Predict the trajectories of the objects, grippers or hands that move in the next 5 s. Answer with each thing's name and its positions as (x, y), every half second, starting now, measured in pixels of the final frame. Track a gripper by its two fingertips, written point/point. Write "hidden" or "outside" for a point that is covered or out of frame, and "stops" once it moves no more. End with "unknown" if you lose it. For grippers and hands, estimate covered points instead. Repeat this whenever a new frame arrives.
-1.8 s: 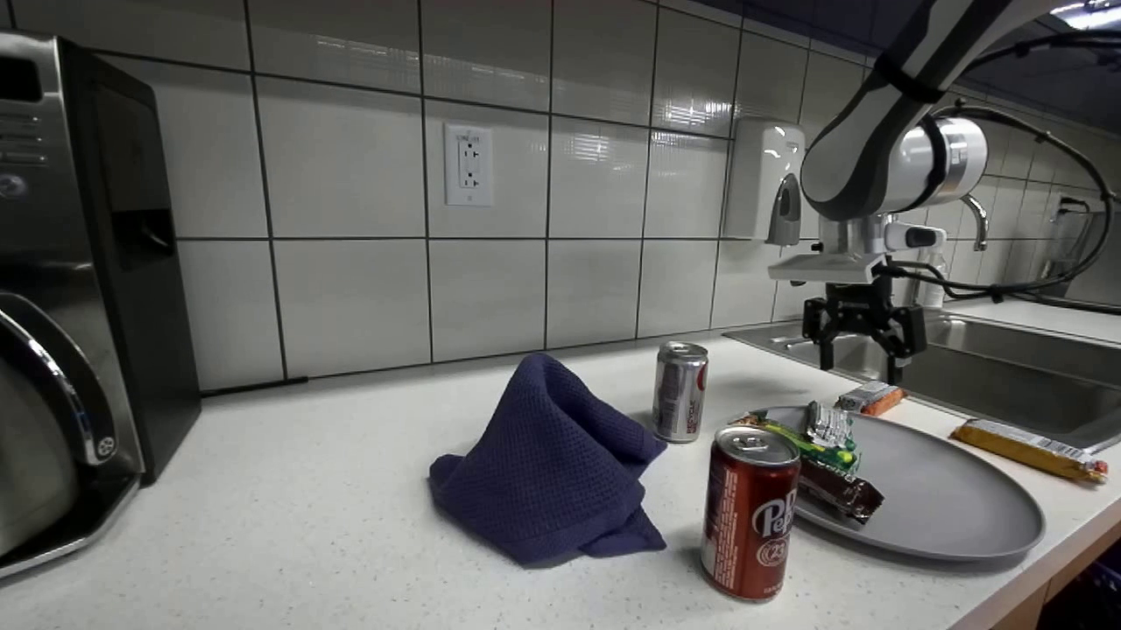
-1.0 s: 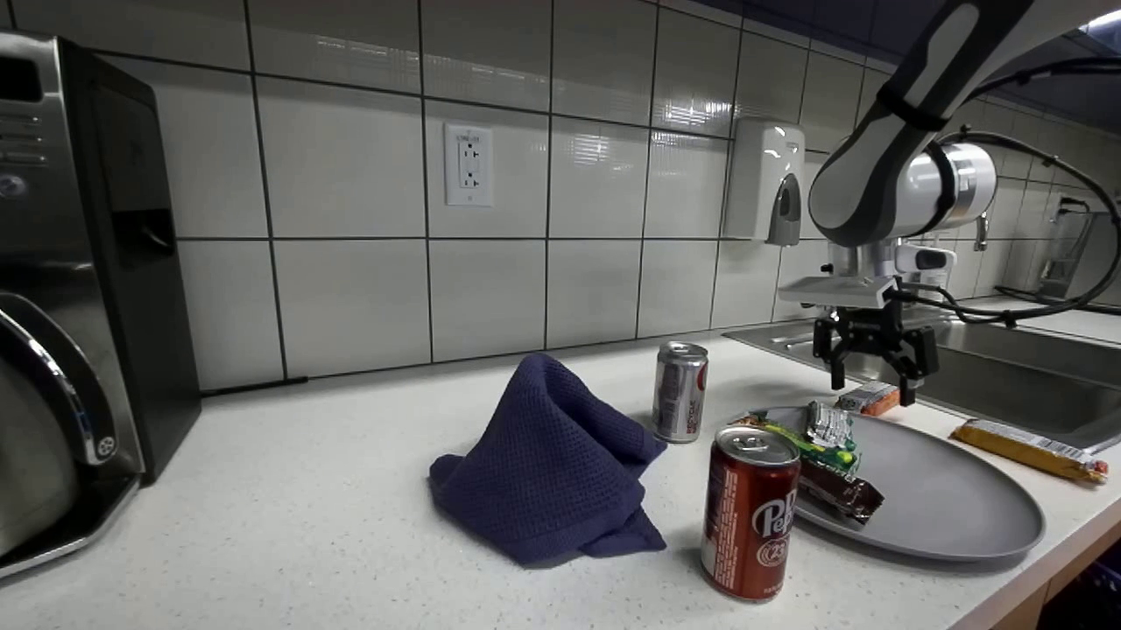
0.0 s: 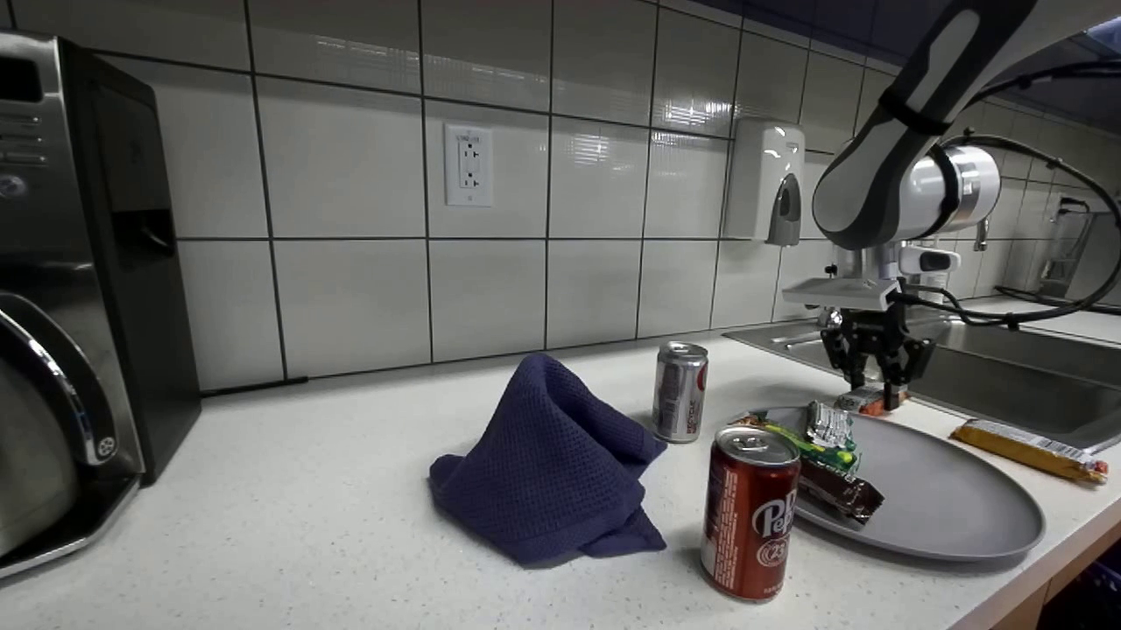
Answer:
orange and silver snack bar: (871, 401) (871, 395) (877, 374) (886, 379) (894, 402) (900, 429) (900, 452) stops
gripper: (892, 409)/(861, 401) (891, 403)/(861, 396) (900, 380)/(867, 373) (909, 385)/(872, 378) (916, 409)/(874, 403) (925, 432)/(879, 426) (949, 423)/(857, 414) (950, 398)/(858, 388) (974, 383)/(881, 378) (994, 377)/(905, 377) (992, 379)/(904, 379)

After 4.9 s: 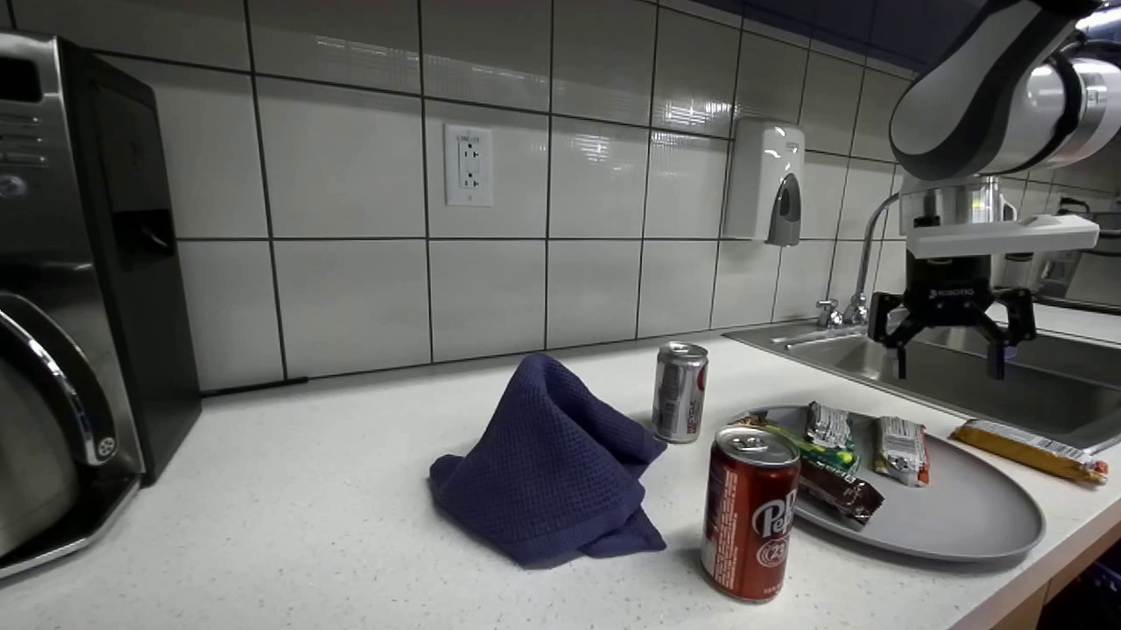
gripper: (992, 379)/(904, 379) (994, 384)/(907, 384) (1004, 378)/(923, 380) (1040, 371)/(966, 376) (1059, 386)/(987, 392) (1059, 406)/(987, 413) (1057, 422)/(986, 429) (1057, 432)/(986, 440) (1061, 438)/(989, 446) (1042, 447)/(1006, 452) (1035, 442)/(1003, 445)

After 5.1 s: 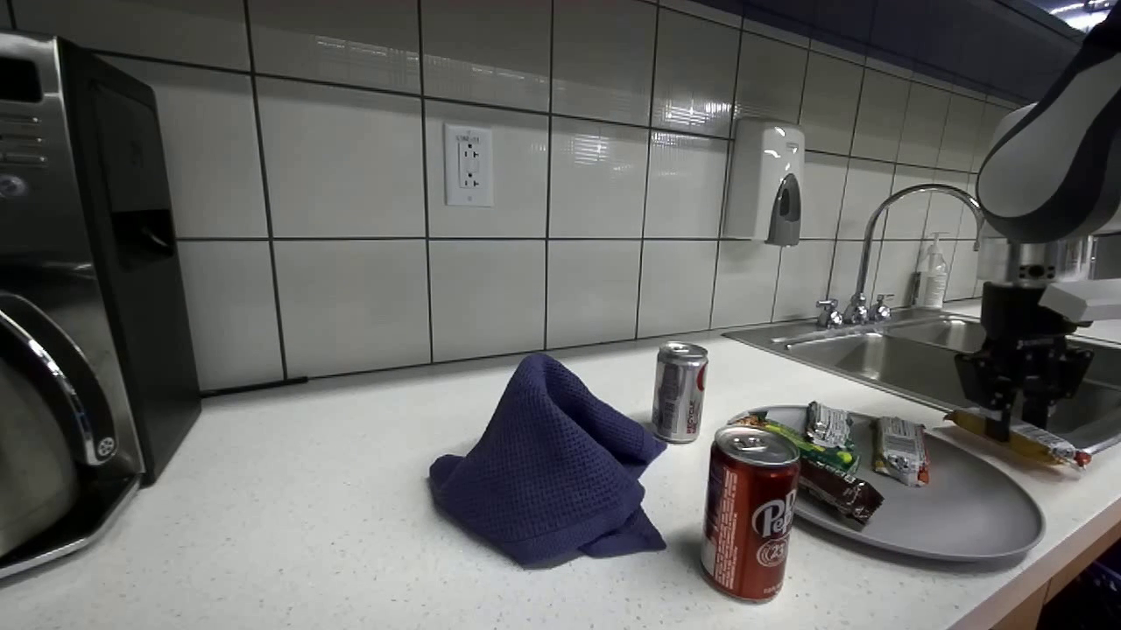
long yellow snack bar: (1016, 437) (998, 410) (969, 401) (933, 404) (930, 406) (933, 425) (937, 444) (940, 465) (937, 488) (933, 497) (932, 499)
gripper: (1032, 436)/(1001, 439) (1011, 407)/(979, 409) (981, 399)/(950, 401) (945, 402)/(915, 404) (942, 403)/(913, 406) (950, 418)/(922, 423) (940, 432)/(913, 439) (945, 456)/(917, 464) (944, 479)/(915, 488) (950, 475)/(901, 489) (952, 448)/(884, 461)

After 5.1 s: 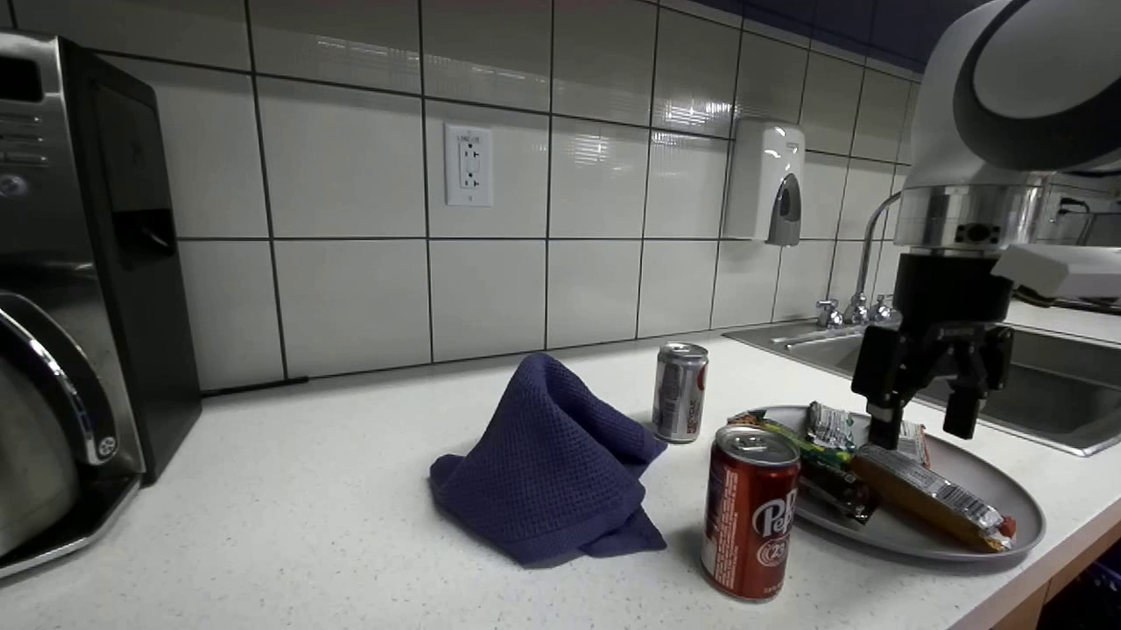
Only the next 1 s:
gripper: (952, 437)/(883, 447) (961, 394)/(889, 398) (975, 360)/(903, 360)

